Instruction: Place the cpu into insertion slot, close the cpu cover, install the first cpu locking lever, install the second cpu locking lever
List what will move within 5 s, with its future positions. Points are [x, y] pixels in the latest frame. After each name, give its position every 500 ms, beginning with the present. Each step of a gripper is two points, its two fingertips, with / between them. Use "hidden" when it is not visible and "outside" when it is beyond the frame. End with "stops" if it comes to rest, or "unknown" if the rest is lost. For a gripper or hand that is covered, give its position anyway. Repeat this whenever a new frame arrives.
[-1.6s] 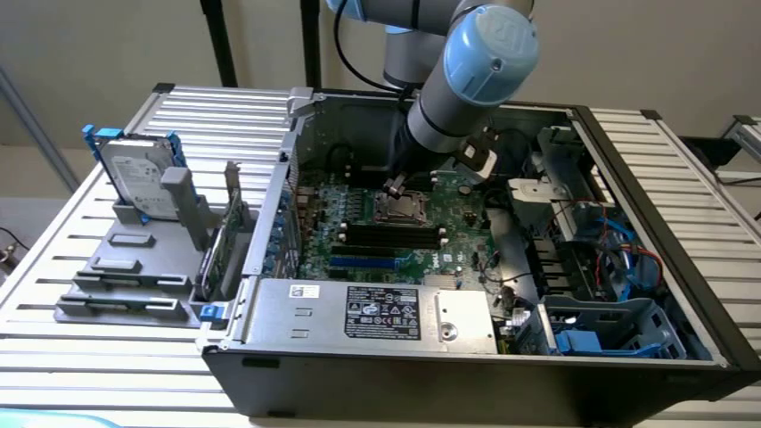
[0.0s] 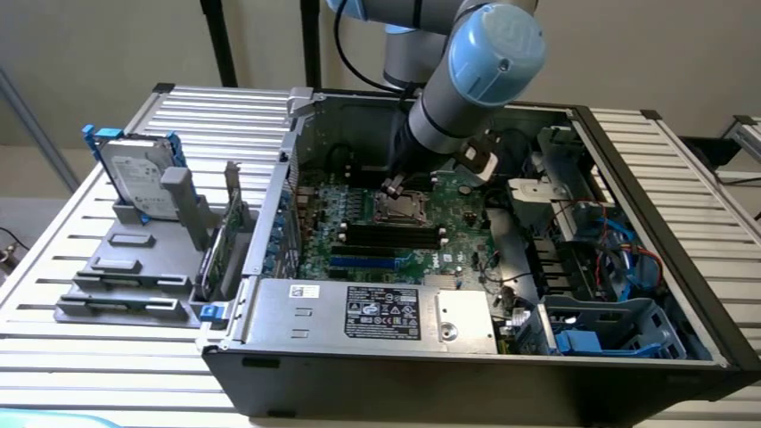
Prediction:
gripper: [393, 185]/[393, 185] [394, 184]/[394, 184] [394, 185]/[395, 184] [395, 190]/[395, 189] [395, 195]/[396, 195] [395, 201]/[395, 201] [391, 204]/[392, 204] [385, 205]/[385, 204] [382, 207]/[382, 206] [378, 210]/[379, 210] [377, 211]/[377, 210]

